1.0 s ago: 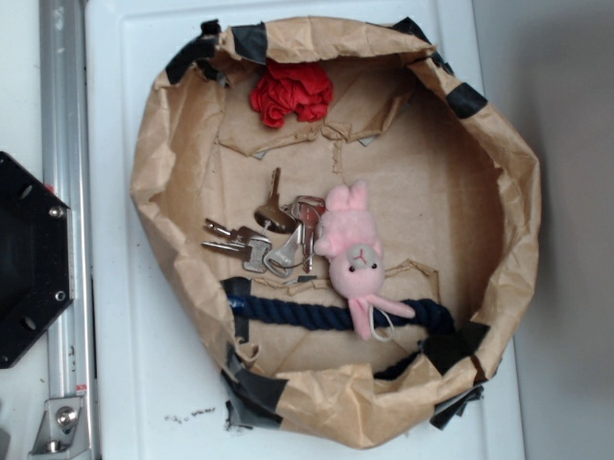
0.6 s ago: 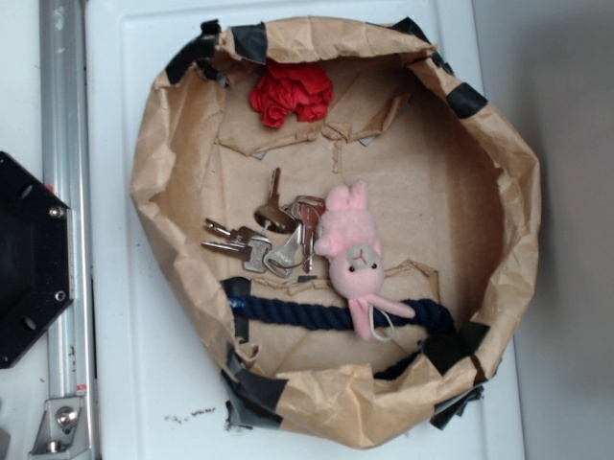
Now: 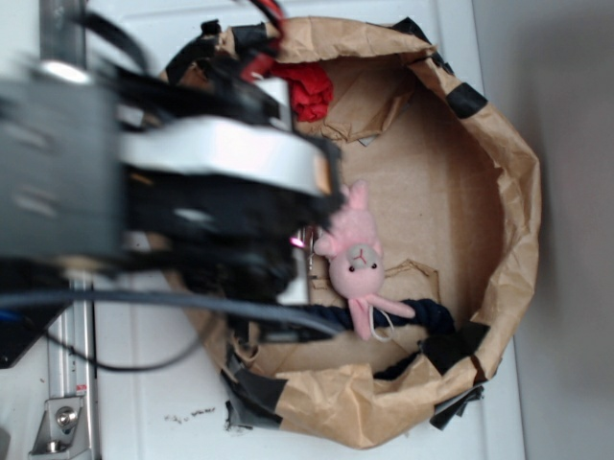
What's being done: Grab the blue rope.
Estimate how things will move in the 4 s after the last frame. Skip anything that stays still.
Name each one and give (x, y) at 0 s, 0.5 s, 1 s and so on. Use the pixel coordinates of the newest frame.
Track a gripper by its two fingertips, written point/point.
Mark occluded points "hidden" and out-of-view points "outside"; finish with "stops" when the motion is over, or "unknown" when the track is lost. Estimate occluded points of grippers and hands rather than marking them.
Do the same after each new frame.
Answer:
dark blue rope: (357, 320) (356, 323) (349, 335) (342, 347) (336, 359) (366, 353) (371, 348) (339, 344) (307, 340)
pink plush bunny: (355, 254) hidden hidden hidden (299, 273) (313, 285) (317, 282) (307, 256) (297, 230)
bunch of metal keys: (272, 233) (270, 233) (265, 231) (260, 230) (255, 228) (253, 232) (251, 235) hidden hidden
black robot gripper: (278, 101)/(296, 292) (352, 174)/(354, 324) (345, 207)/(342, 337) (338, 240)/(329, 351) (331, 273)/(317, 364) (388, 276)/(377, 352) (410, 276)/(400, 343) (380, 272)/(369, 337) (350, 268)/(338, 331)

